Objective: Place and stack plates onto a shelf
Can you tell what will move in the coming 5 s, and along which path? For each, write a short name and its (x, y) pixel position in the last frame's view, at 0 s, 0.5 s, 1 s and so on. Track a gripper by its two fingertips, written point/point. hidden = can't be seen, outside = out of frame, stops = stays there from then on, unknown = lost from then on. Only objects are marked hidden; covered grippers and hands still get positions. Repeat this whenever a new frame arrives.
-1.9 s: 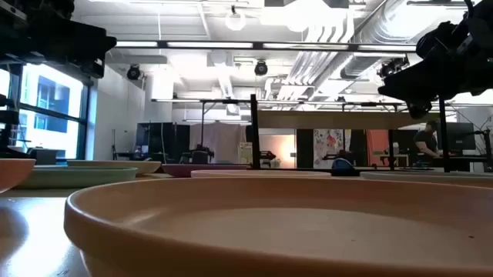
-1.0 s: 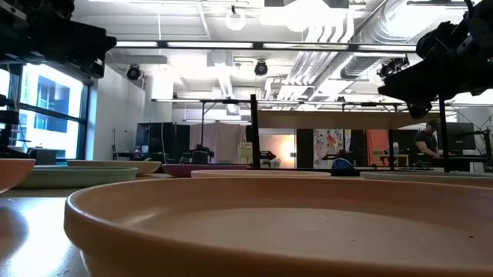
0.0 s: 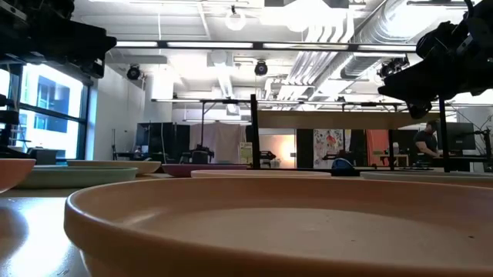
robot's left gripper: (114, 40)/(105, 33) (120, 45)/(113, 39) (124, 33)/(119, 23) (128, 26)/(125, 16) (127, 23)/(124, 13) (126, 19)/(122, 8) outside outside outside outside outside
robot's right gripper: (384, 84)/(380, 91) (384, 84)/(380, 91) (384, 84)/(380, 91) (384, 84)/(380, 91) (384, 84)/(380, 91) (382, 80)/(379, 89) outside/(384, 10) outside outside outside/(363, 8) (373, 24)/(371, 45)

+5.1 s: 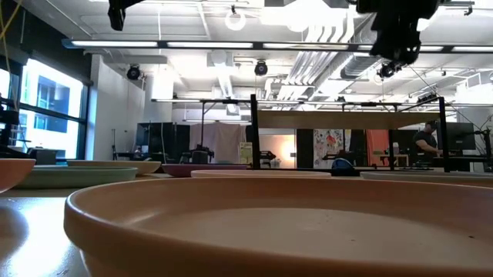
pale pink plate: (441, 182) (441, 182) (441, 182) (441, 182) (442, 182) (442, 182) (446, 173) (450, 164) (418, 119) (386, 74) (354, 29)
robot's left gripper: outside outside (163, 1)/outside stops
robot's right gripper: (375, 35)/(373, 55) (380, 100)/(384, 114) (401, 159)/(406, 164) (415, 186)/(419, 187) (410, 189)/(415, 188) (414, 189)/(416, 189) (428, 189)/(428, 189) (436, 153)/(436, 153) (409, 63)/(409, 63) outside outside

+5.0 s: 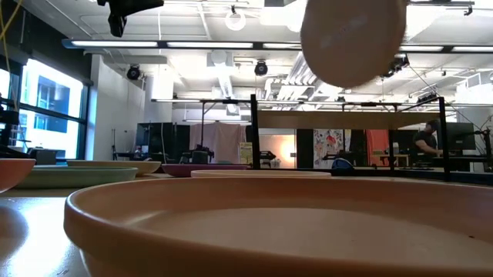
pale pink plate: (354, 29) (364, 23) (375, 50) (371, 70) (371, 86) (376, 99) (379, 105) (381, 107) stops
robot's left gripper: (164, 1)/outside (164, 1)/outside (164, 1)/outside (164, 1)/outside (164, 1)/outside (164, 1)/outside (164, 1)/outside (164, 1)/outside (164, 1)/outside (166, 26)/(167, 17) (161, 86)/(167, 77)
robot's right gripper: outside outside (375, 32)/(375, 32) (361, 56)/(361, 56) (363, 79)/(363, 79) (366, 98)/(366, 98) (366, 103)/(366, 103) (366, 105)/(366, 105) (358, 101)/(360, 100) (338, 56)/(341, 59) (341, 45)/(344, 50)

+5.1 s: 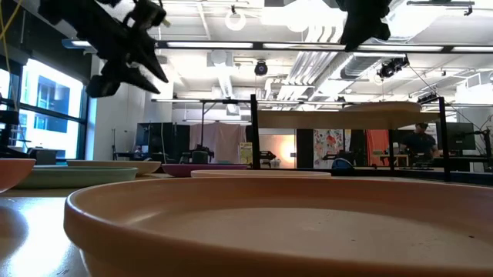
green plate: (69, 177) (69, 177) (69, 177) (69, 177) (69, 177) (71, 175) (78, 169) (85, 155) (113, 139) (122, 134) (155, 102)
robot's left gripper: (160, 93)/(167, 84) (138, 130)/(147, 123) (122, 157)/(132, 151) (112, 174)/(122, 170) (105, 186)/(114, 183) (109, 185)/(110, 184) (115, 168)/(116, 168) (109, 142)/(109, 142) (109, 113)/(108, 112) (107, 107)/(107, 107) (106, 87)/(106, 87)
robot's right gripper: (343, 46)/(347, 51) (346, 47)/(349, 52) (346, 47)/(349, 52) (346, 48)/(350, 53) (346, 48)/(350, 53) (346, 48)/(350, 53) (346, 48)/(350, 53) (346, 47)/(349, 52) (346, 37)/(346, 44) (346, 29)/(344, 36) (343, 0)/(337, 8)

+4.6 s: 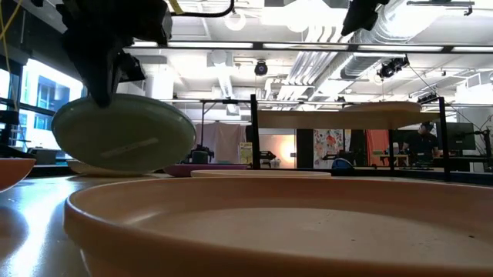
green plate: (124, 133) (163, 94) (201, 56) (221, 42) (227, 47) (226, 51) (228, 53) (233, 57) (240, 64) (247, 72) (273, 60)
robot's left gripper: (104, 106)/(103, 106) (120, 73)/(120, 73) (165, 29)/(165, 29) (173, 33)/(173, 33) (177, 44)/(177, 44) (178, 46)/(178, 46) (177, 46)/(177, 46) (180, 45)/(179, 45) (191, 67)/(186, 66) (193, 66)/(185, 59) (186, 55)/(178, 46)
robot's right gripper: (347, 27)/(345, 34) outside outside outside outside/(276, 4) (276, 25)/(269, 29) (278, 37)/(271, 40) (279, 43)/(279, 43) (278, 43)/(278, 43) (286, 53)/(286, 53) (297, 59)/(297, 59)

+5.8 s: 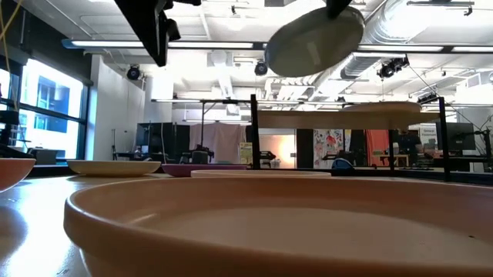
green plate: (314, 42) (340, 58) (366, 75) (381, 87) (380, 94) (379, 101) stops
robot's right gripper: (332, 20)/(332, 20) (367, 31)/(367, 31) (375, 56)/(375, 56) (372, 84)/(372, 84) (370, 91)/(370, 91) (371, 100)/(371, 100) (371, 103)/(371, 103) (370, 102)/(370, 101) (387, 82)/(388, 82) (407, 91)/(410, 91) (409, 92)/(413, 92)

